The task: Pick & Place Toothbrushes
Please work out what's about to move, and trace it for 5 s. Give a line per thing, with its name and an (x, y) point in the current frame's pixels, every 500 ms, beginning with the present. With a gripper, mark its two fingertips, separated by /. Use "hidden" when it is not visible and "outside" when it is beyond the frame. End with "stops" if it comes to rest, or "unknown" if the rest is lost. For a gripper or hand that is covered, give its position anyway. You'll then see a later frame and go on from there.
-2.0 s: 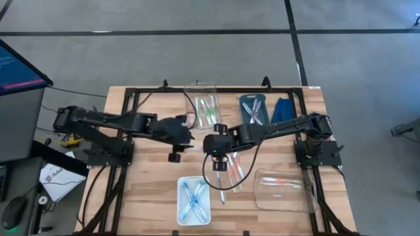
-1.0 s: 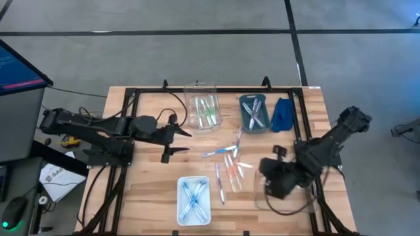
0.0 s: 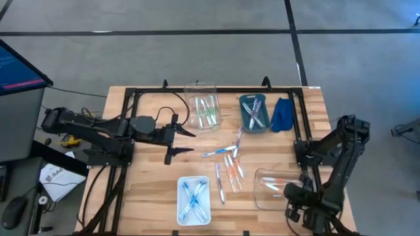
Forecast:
orange and white toothbrush: (284, 191) (280, 186) (283, 183) stops
clear plastic container: (285, 190) (285, 189) (285, 183) stops
robot's left gripper: (196, 137)/(194, 149) (195, 148)/(191, 161) (194, 153)/(190, 165) (194, 151)/(191, 164) (194, 152)/(191, 164) (194, 151)/(191, 164) (191, 156)/(187, 168) (189, 157)/(185, 169) stops
robot's right gripper: (286, 196)/(286, 195) (282, 190)/(282, 190) (285, 187)/(286, 185) (283, 183)/(286, 177) (271, 173)/(277, 164) (249, 163)/(254, 155) (236, 158)/(240, 151) (230, 164)/(233, 159) (224, 169)/(227, 166) (223, 175)/(226, 172) (228, 174)/(231, 171)

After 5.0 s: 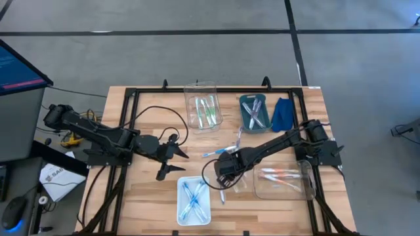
orange and white toothbrush: (231, 174) (233, 173) (234, 171) hidden hidden (266, 180) hidden (289, 189) (287, 190) stops
orange and white toothbrush: (237, 171) (239, 169) (238, 167) (234, 160) stops
robot's right gripper: (228, 174)/(231, 171) (230, 172)/(232, 169) (232, 170)/(232, 170) (225, 165)/(225, 165) (233, 161)/(233, 161) (257, 176)/(257, 176) (284, 183)/(284, 183) (286, 188)/(286, 188) (284, 191)/(284, 190) (284, 192)/(285, 189) (282, 190)/(282, 187)

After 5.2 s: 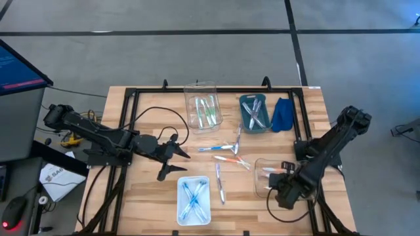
robot's left gripper: (190, 158)/(187, 170) (190, 158)/(187, 170) (190, 158)/(187, 170) (191, 154)/(189, 166) (197, 130)/(198, 141) (209, 117)/(210, 127) (211, 117)/(212, 128) (215, 123)/(215, 133) (213, 125)/(212, 135) (198, 153)/(196, 159) (199, 150)/(199, 150)
robot's right gripper: (279, 189)/(279, 185) (266, 186)/(266, 182) (239, 181)/(239, 177) (224, 160)/(224, 156) (225, 148)/(225, 144) (229, 140)/(229, 136) (226, 134)/(226, 130) (226, 135)/(226, 131) (220, 143)/(221, 141) (220, 165)/(221, 162) (225, 164)/(225, 164)

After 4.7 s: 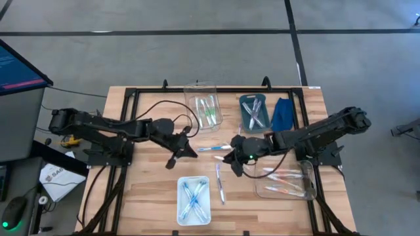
purple and white toothbrush: (220, 184) (220, 184) (220, 184) (220, 184) (220, 184) (224, 180) (225, 179) (225, 179) (226, 180) (226, 179) (227, 175)
robot's right gripper: (223, 162)/(224, 159) (220, 165)/(220, 165) (218, 172)/(218, 172) (216, 177)/(216, 177) (215, 178)/(215, 178) (225, 172)/(225, 172) (221, 165)/(221, 165) (233, 173)/(234, 172) (230, 183)/(237, 174) (230, 186)/(236, 177) (232, 180)/(232, 179)

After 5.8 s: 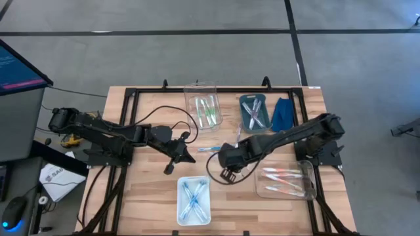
purple and white toothbrush: (229, 169) (232, 147) (239, 126) (248, 110) (250, 111) (252, 109) (253, 107) (255, 110) (254, 112) stops
robot's left gripper: (195, 162)/(195, 163) (195, 162)/(195, 163) (195, 162)/(195, 162) (194, 161)/(194, 161) (199, 150)/(199, 150) (201, 136)/(201, 136) stops
robot's right gripper: (229, 166)/(229, 166) (235, 148)/(235, 148) (242, 128)/(242, 128) (250, 110)/(250, 110) (255, 107)/(255, 107) (259, 105)/(259, 105) (257, 110)/(257, 110) (258, 112)/(258, 112) (256, 117)/(256, 117) (254, 118)/(255, 117) (253, 119)/(256, 116)

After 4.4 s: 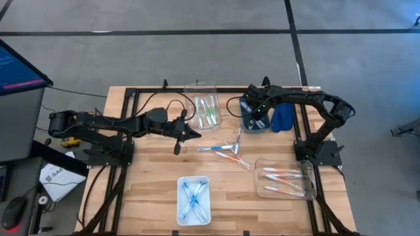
robot's left gripper: (201, 136)/(201, 136) (201, 136)/(201, 136) (202, 136)/(201, 136) (201, 136)/(201, 136) (201, 137)/(201, 137) (202, 140)/(202, 140) (204, 145)/(204, 145) (204, 153)/(204, 153) (218, 152)/(218, 152) (226, 149)/(226, 150) (220, 157)/(220, 157)
robot's right gripper: (254, 118)/(255, 117) (253, 119)/(256, 117) (250, 120)/(256, 113) (245, 112)/(251, 105) (239, 105)/(245, 96) (224, 111)/(229, 102) (212, 144)/(213, 131) (230, 150)/(232, 134) (236, 146)/(238, 131) stops

